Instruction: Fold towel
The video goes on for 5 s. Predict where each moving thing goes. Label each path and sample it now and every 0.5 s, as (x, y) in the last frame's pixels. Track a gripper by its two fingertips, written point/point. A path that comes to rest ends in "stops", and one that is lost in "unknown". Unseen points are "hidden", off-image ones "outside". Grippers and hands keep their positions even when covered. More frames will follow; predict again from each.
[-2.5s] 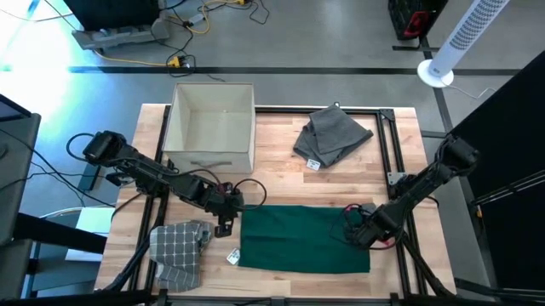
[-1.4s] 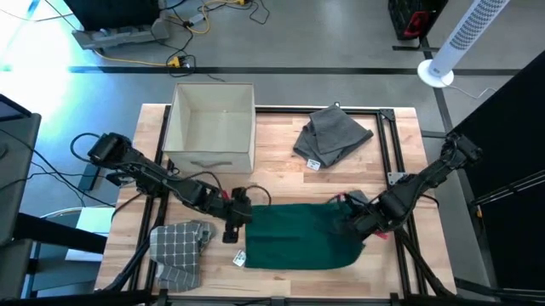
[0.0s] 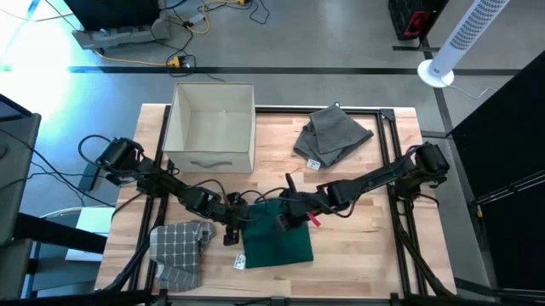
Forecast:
left gripper: (248, 221)/(248, 218) (248, 221)/(248, 218) (245, 223)/(245, 219) (242, 226)/(243, 222) (252, 228)/(253, 225) (248, 232)/(250, 229) (251, 227)/(252, 224) (244, 229)/(246, 226) (237, 232)/(239, 227) (231, 231)/(234, 226) (231, 227)/(235, 222)
right gripper: (269, 225)/(267, 222) (268, 228)/(264, 220) (279, 233)/(274, 217) (297, 233)/(296, 221) (293, 232)/(292, 228) (291, 228)/(290, 224) (295, 229)/(295, 224) (298, 228)/(297, 224) (301, 228)/(300, 224) (301, 222)/(300, 218) (300, 210)/(298, 205)

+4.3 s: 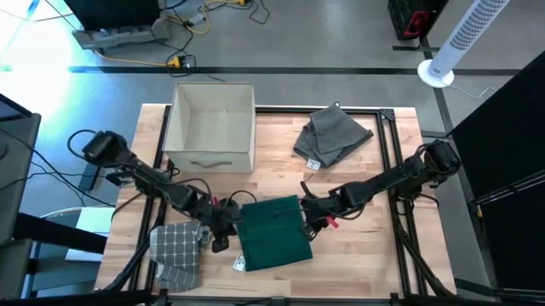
green towel: (274, 233) (274, 233) (274, 233) (274, 233) (274, 233) (274, 233) (274, 233) (277, 237) (273, 242) (268, 246) (266, 247)
left gripper: (232, 233)/(235, 229) (230, 227)/(232, 223) (233, 228)/(238, 220) (238, 224)/(246, 212) (240, 221)/(248, 211) (241, 217)/(251, 209) (245, 218)/(253, 210) (250, 222)/(256, 215) (246, 230)/(252, 224) (240, 239)/(245, 233) (236, 241)/(242, 236)
right gripper: (303, 228)/(301, 224) (299, 213)/(297, 209) (301, 205)/(300, 199) (299, 203)/(297, 196) stops

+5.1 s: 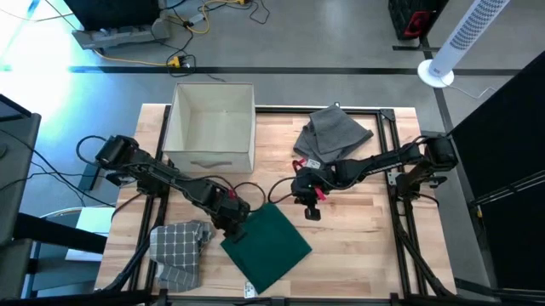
green towel: (266, 247) (266, 247) (268, 244) (273, 233) stops
left gripper: (236, 241)/(242, 236) (238, 250)/(243, 246) (241, 252)/(245, 248) (245, 227)/(248, 223) (234, 212)/(240, 204) (231, 212)/(238, 201) (232, 212)/(239, 200) (239, 213)/(244, 202) (245, 213)/(247, 204) (247, 210)/(248, 207) (244, 213)/(244, 210)
right gripper: (297, 204)/(295, 197) (294, 215)/(290, 206) (293, 222)/(288, 211) (302, 211)/(298, 199) (303, 202)/(300, 191) (300, 202)/(296, 192) stops

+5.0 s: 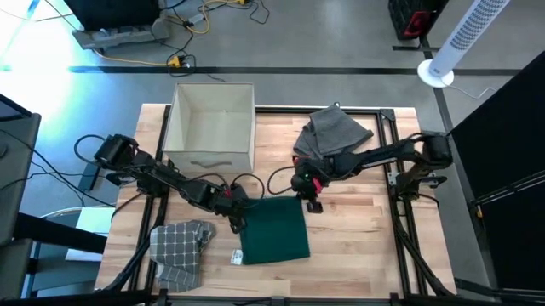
green towel: (273, 230) (274, 249) (274, 267) (274, 274) (276, 275) (281, 274) (280, 273) (278, 263) (279, 244) stops
left gripper: (244, 213)/(244, 210) (240, 232)/(241, 229) (236, 251)/(238, 248) (238, 268)/(240, 264) (240, 277)/(243, 273) (238, 282)/(244, 271) (249, 279)/(253, 272) (249, 269)/(250, 265) (245, 243)/(247, 240) (254, 247)/(256, 237) (257, 243)/(259, 237)
right gripper: (300, 199)/(298, 196) (305, 225)/(303, 222) (309, 251)/(308, 248) (304, 261)/(303, 258) (306, 264)/(303, 260) (317, 265)/(310, 255) (305, 264)/(299, 256) (300, 247)/(298, 243) (301, 235)/(299, 231) (301, 241)/(299, 235) (300, 235)/(298, 230)

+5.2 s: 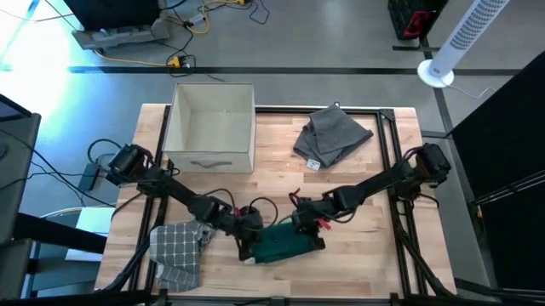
green towel: (283, 241) (283, 240) (283, 236) (283, 236) (287, 237) (316, 244) (334, 246) stops
left gripper: (258, 241)/(259, 236) (256, 239)/(257, 233) (250, 233)/(252, 223) (209, 233)/(213, 223) (186, 238)/(191, 228) stops
right gripper: (300, 231)/(298, 227) (302, 226)/(301, 221) (307, 222)/(303, 213) (296, 228)/(292, 218) (277, 244)/(275, 238) (304, 254)/(302, 249) (326, 257)/(324, 252) (334, 258)/(329, 252) (331, 245)/(327, 238) (327, 251)/(323, 244) (330, 257)/(326, 252)

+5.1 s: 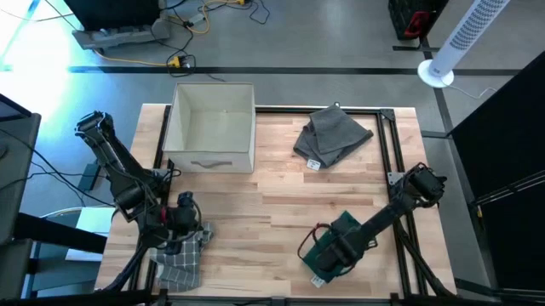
green towel: (335, 247) (324, 257) (346, 253) (354, 255) (356, 256) (357, 256) (371, 253) (374, 245) (376, 241) stops
left gripper: (185, 237)/(190, 227) (185, 237)/(190, 227) (185, 237)/(190, 227) (187, 236)/(192, 226) (188, 236)/(193, 226) (188, 236)/(193, 226) (189, 235)/(194, 225) (190, 235)/(195, 225) (191, 234)/(196, 224) (195, 232)/(200, 222) (201, 231)/(206, 221)
right gripper: (330, 258)/(327, 253) (320, 268)/(317, 263) (340, 269)/(336, 266) (352, 271)/(347, 267) (351, 262)/(346, 258) (354, 249)/(351, 246) (367, 247)/(364, 244) (369, 239)/(366, 235) (365, 229)/(362, 224) (347, 216)/(343, 209) (339, 212)/(335, 206)

